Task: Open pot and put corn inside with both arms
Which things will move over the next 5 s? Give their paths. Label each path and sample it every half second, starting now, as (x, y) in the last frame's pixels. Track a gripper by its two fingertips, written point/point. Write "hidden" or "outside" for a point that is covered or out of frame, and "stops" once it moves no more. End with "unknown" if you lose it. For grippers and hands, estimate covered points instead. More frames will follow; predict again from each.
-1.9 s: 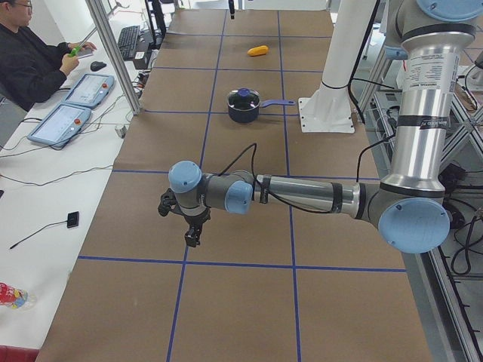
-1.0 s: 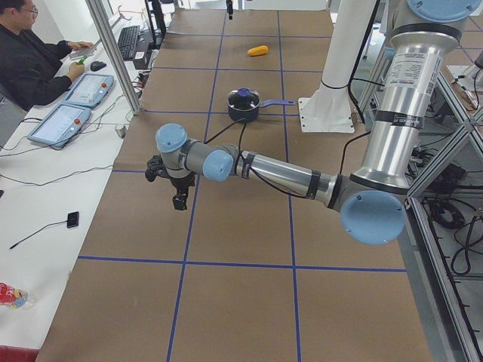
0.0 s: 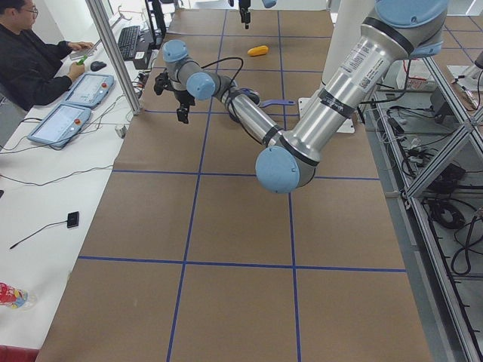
robot's left gripper: (186, 124)/(192, 107) (204, 107)/(208, 92) (225, 97)/(227, 84) (238, 94)/(239, 81) (241, 94)/(243, 81) (243, 95)/(244, 82) (243, 96)/(244, 83) (243, 96)/(244, 83) (245, 97)/(247, 85) stops
robot's right gripper: (247, 30)/(243, 24) (253, 38)/(249, 33) (255, 48)/(251, 42) (258, 52)/(253, 46) (260, 53)/(256, 48) (261, 55)/(258, 50) (262, 55)/(259, 51) (261, 54)/(259, 52) (259, 53)/(257, 51) stops

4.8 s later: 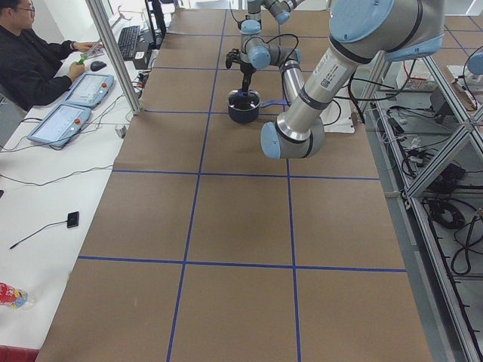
glass lid with blue knob: (244, 97) (244, 97) (244, 97) (244, 97) (244, 97) (244, 97) (242, 98) (236, 100) (228, 106) (217, 120) (210, 139)
yellow corn cob: hidden hidden hidden (258, 51) (258, 51) hidden hidden hidden hidden hidden (247, 89)
robot's left gripper: (245, 96)/(248, 84) (243, 97)/(247, 86) (242, 99)/(245, 87) (242, 100)/(245, 89) (242, 100)/(245, 91) (242, 100)/(244, 91) (242, 99)/(244, 91) (237, 97)/(239, 88) (226, 105)/(229, 96) (213, 118)/(217, 109) (206, 138)/(212, 128)
robot's right gripper: (257, 53)/(255, 51) (257, 53)/(255, 51) (257, 53)/(255, 51) (257, 53)/(255, 51) (257, 53)/(255, 50) (257, 53)/(254, 51) (255, 54)/(252, 52) (250, 57)/(247, 56) (245, 68)/(242, 67) (246, 84)/(243, 82) (244, 95)/(240, 92)

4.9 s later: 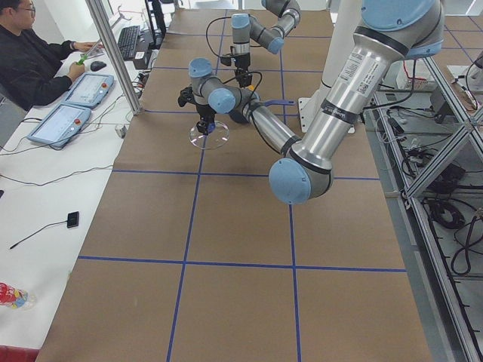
glass lid with blue knob: (209, 135) (214, 160) (218, 185) (220, 192) (222, 194) stops
yellow corn cob: (247, 87) (246, 96) (246, 104) stops
robot's left gripper: (206, 135)/(212, 125) (207, 160)/(214, 150) (214, 185)/(221, 174) (217, 194)/(223, 182) (218, 194)/(224, 182) (216, 194)/(226, 177) (208, 195)/(217, 177) (191, 217)/(201, 197) (189, 238)/(201, 215) (194, 244)/(206, 221) (195, 246)/(206, 223)
robot's right gripper: (244, 95)/(240, 92) (243, 90)/(235, 86) (233, 82)/(226, 77) (233, 81)/(226, 76) (232, 80)/(226, 76) (232, 80)/(225, 75) (228, 72)/(221, 68) (217, 54)/(213, 48) (219, 39)/(218, 32) (228, 19)/(228, 11) (239, 8)/(240, 1)

